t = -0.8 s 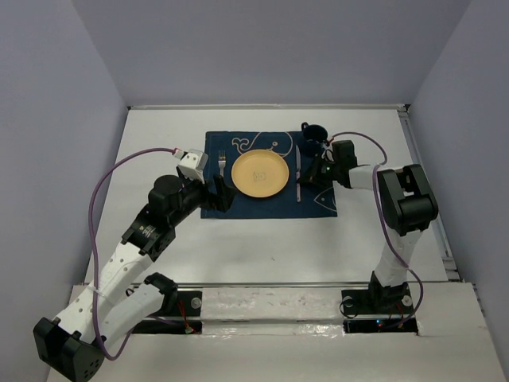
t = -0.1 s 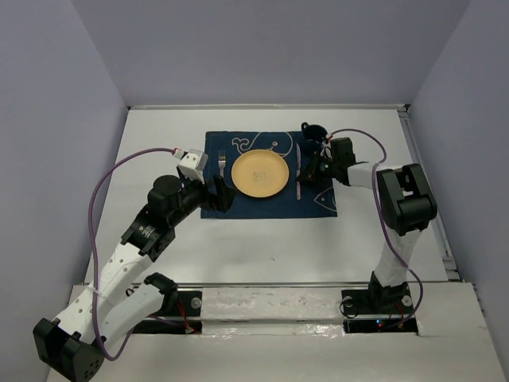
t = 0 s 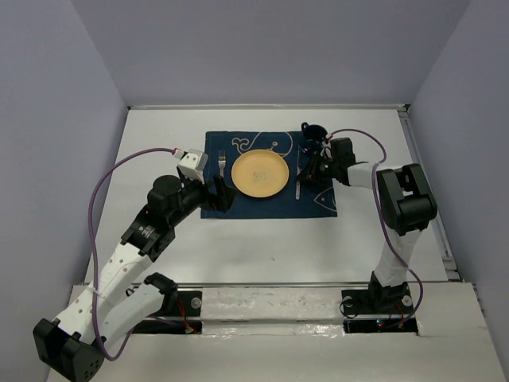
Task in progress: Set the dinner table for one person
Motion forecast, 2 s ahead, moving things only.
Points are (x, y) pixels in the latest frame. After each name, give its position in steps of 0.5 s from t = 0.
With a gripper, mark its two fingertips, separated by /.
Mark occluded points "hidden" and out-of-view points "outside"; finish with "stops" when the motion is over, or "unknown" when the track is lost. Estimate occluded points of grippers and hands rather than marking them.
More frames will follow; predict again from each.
robot's left gripper: (214, 181)/(237, 189) (214, 181)/(237, 189) (211, 180)/(235, 187) (193, 174)/(219, 179) (173, 172)/(202, 172)
robot's right gripper: (296, 179)/(299, 180) (296, 180)/(302, 182) (293, 181)/(304, 182) (301, 170)/(323, 169) (344, 176)/(367, 172)

